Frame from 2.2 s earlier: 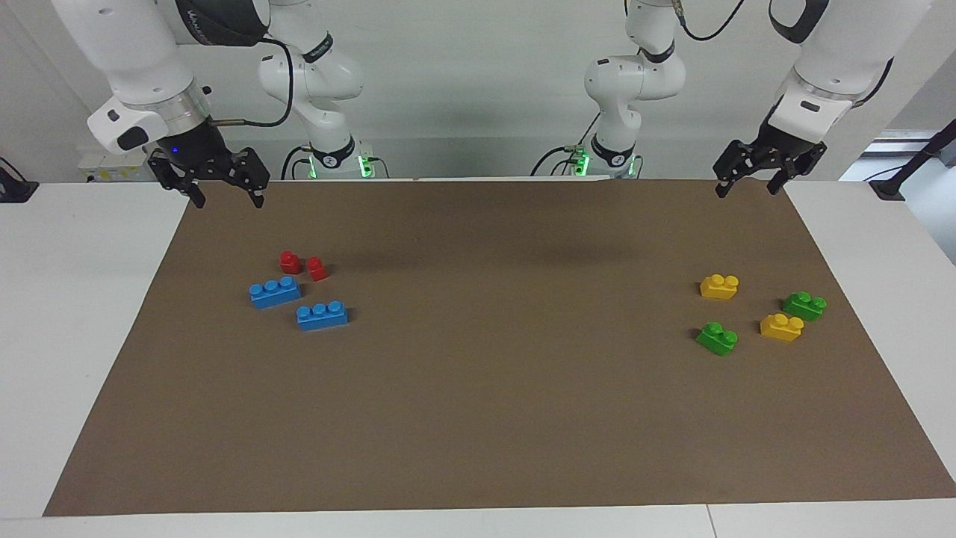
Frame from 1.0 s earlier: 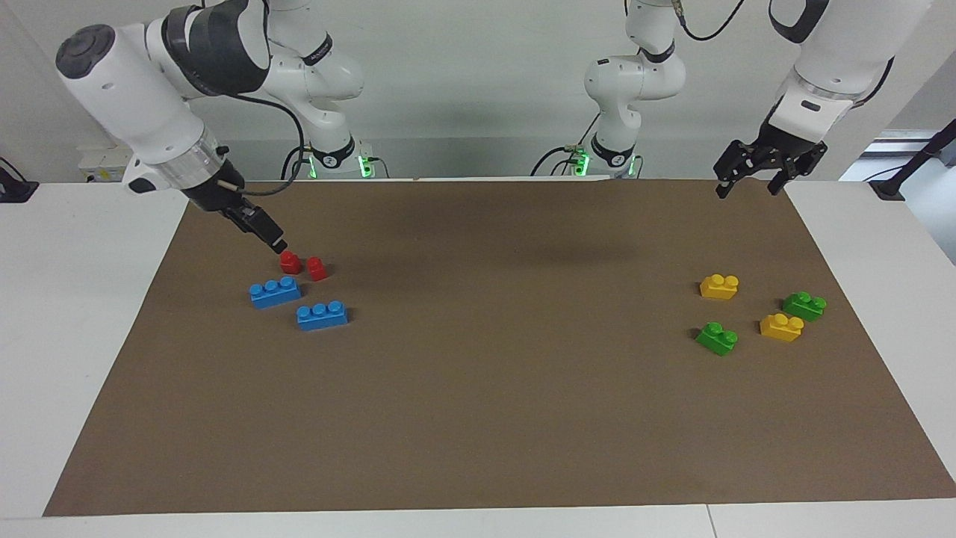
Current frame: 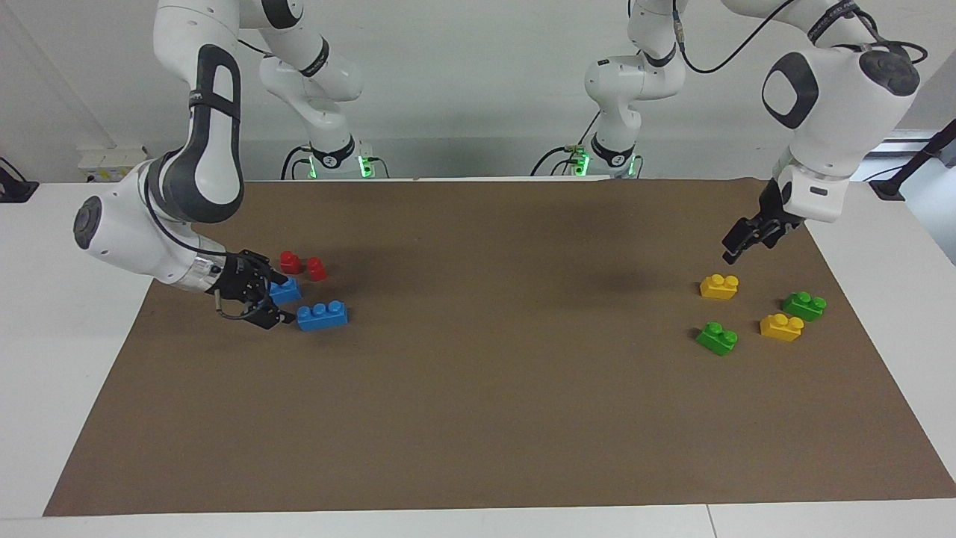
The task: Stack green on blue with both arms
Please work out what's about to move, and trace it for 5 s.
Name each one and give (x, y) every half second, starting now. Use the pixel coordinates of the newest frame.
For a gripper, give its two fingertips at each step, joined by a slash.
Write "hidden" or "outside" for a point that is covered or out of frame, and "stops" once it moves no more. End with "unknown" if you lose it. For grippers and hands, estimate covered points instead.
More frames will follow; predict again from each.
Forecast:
long blue brick: (323, 315) (323, 315) (323, 315) (323, 315) (323, 315) (324, 318) (355, 302) (421, 278) (513, 266) (525, 280) (520, 289)
green brick: (717, 338) (717, 338) (717, 338) (717, 338) (717, 338) (718, 339) (722, 325) (707, 301) (653, 276) (631, 263) (584, 262)
robot's left gripper: (732, 261)/(768, 245) (735, 311)/(755, 284) (735, 349)/(742, 317) (724, 361)/(730, 328) (721, 362)/(727, 330) (721, 355)/(725, 340) (731, 346)/(735, 334) (719, 314)/(721, 301) (657, 287)/(656, 273) (646, 275)/(643, 261) (598, 272)/(593, 259)
robot's right gripper: (286, 285)/(293, 320) (287, 300)/(289, 336) (291, 302)/(291, 337) (297, 301)/(298, 337) (305, 306)/(305, 338) (308, 316)/(309, 331) (311, 310)/(312, 324) (410, 273)/(412, 287) (495, 261)/(496, 275) (510, 273)/(510, 285) (505, 283)/(505, 295)

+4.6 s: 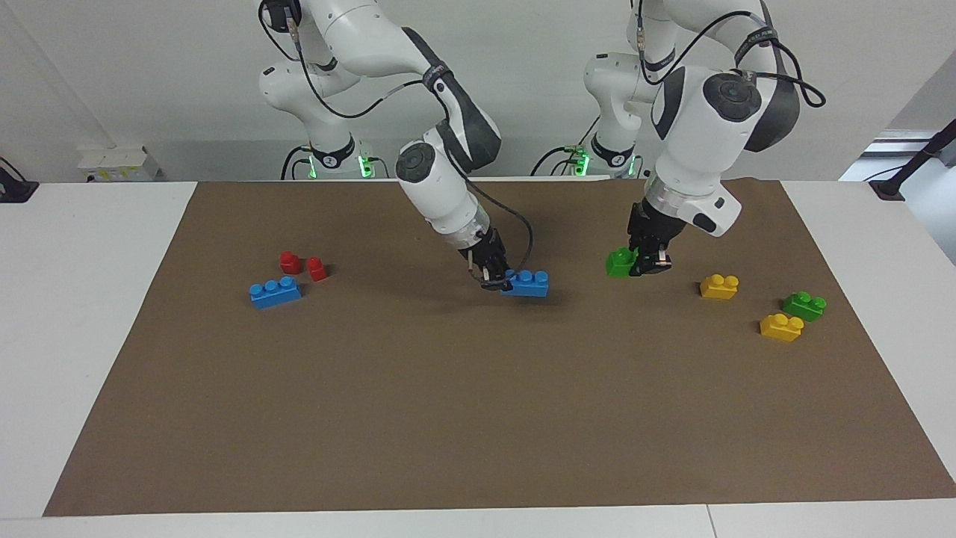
green brick: (623, 263) (568, 262) (543, 270) (535, 278) (527, 280) stops
robot's left gripper: (637, 274)/(633, 260) (581, 272)/(575, 260) (553, 280)/(548, 268) (547, 289)/(541, 277) (535, 288)/(530, 277) (532, 290)/(527, 279) (531, 289)/(527, 278) (530, 292)/(527, 281) (537, 299)/(529, 274) (568, 299)/(559, 267) (636, 307)/(633, 273)
robot's right gripper: (509, 276)/(509, 289) (504, 284)/(504, 296) (501, 285)/(502, 297) (500, 286)/(501, 297) (498, 288)/(499, 299) (499, 288)/(500, 300) (498, 288)/(500, 300) (499, 288)/(500, 299) (495, 284)/(498, 305) (453, 284)/(453, 319) (331, 265)/(351, 291)

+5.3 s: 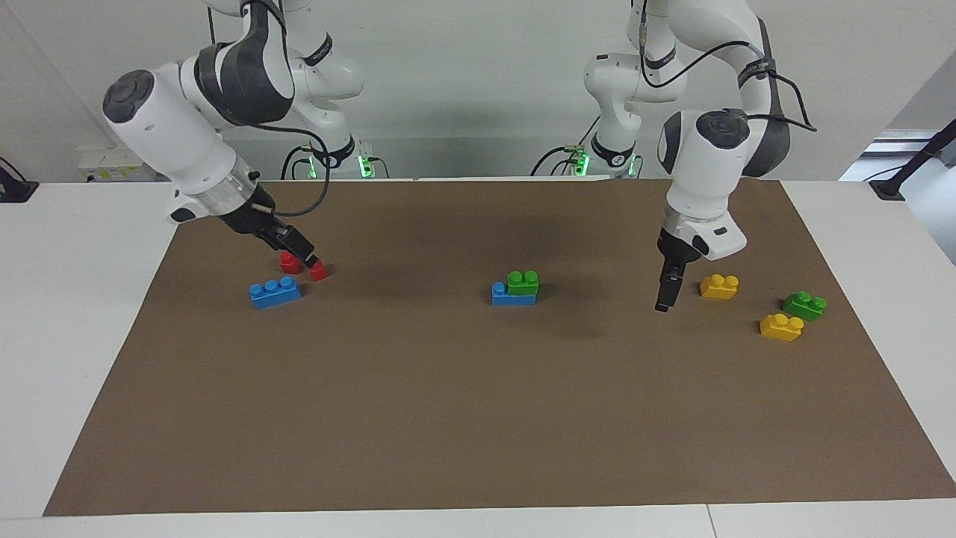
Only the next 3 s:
robot's left gripper: (664, 309)/(669, 277) (707, 304)/(733, 280) (728, 262)/(772, 252) (734, 221)/(783, 213) stops
robot's right gripper: (280, 247)/(313, 263) (232, 190)/(282, 193) (215, 203)/(268, 206) (204, 213)/(256, 217) stops

